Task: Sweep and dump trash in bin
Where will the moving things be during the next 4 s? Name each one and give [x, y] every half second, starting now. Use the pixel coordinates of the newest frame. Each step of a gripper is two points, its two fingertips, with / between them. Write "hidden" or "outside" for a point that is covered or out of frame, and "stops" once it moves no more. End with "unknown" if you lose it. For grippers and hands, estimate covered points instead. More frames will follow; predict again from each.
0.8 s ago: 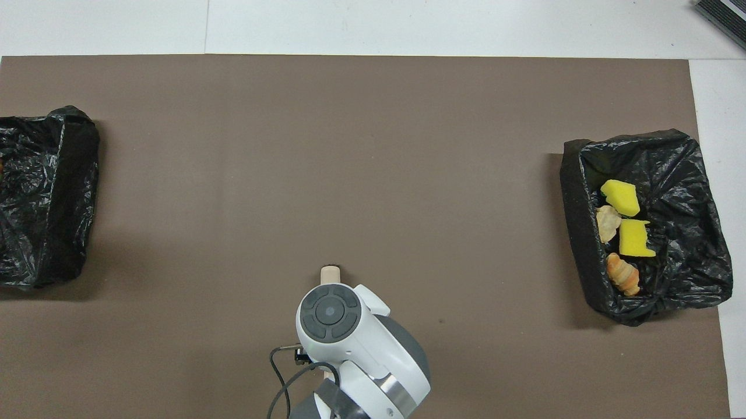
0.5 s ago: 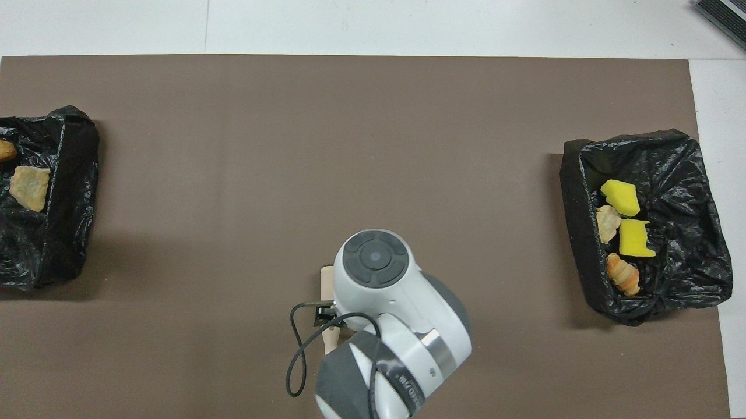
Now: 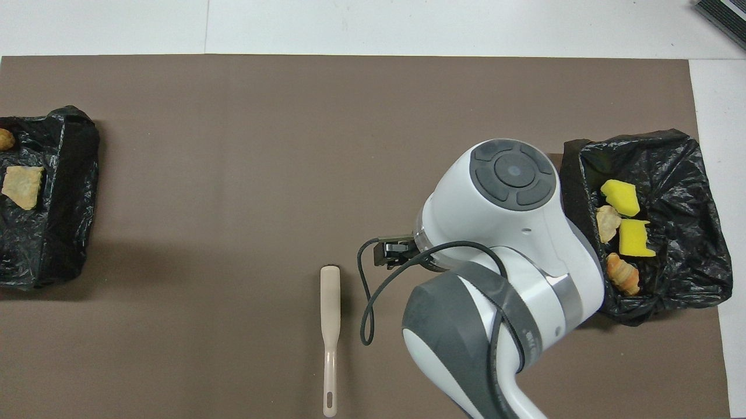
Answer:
beige dustpan: hidden [66, 158] [246, 158] [311, 157] [333, 154] stops
robot's left gripper: outside outside [187, 188]/[178, 174] [286, 202]/[272, 195] [329, 195]/[314, 194] [339, 194]/[313, 192] [302, 153]/[253, 154] [171, 151]/[106, 144] [103, 179]/[31, 176]
robot's right gripper: [444, 261]/[392, 263] [504, 214]/[451, 217] [575, 182]/[518, 187] [695, 181]/[633, 181] [709, 212]/[645, 207] stops

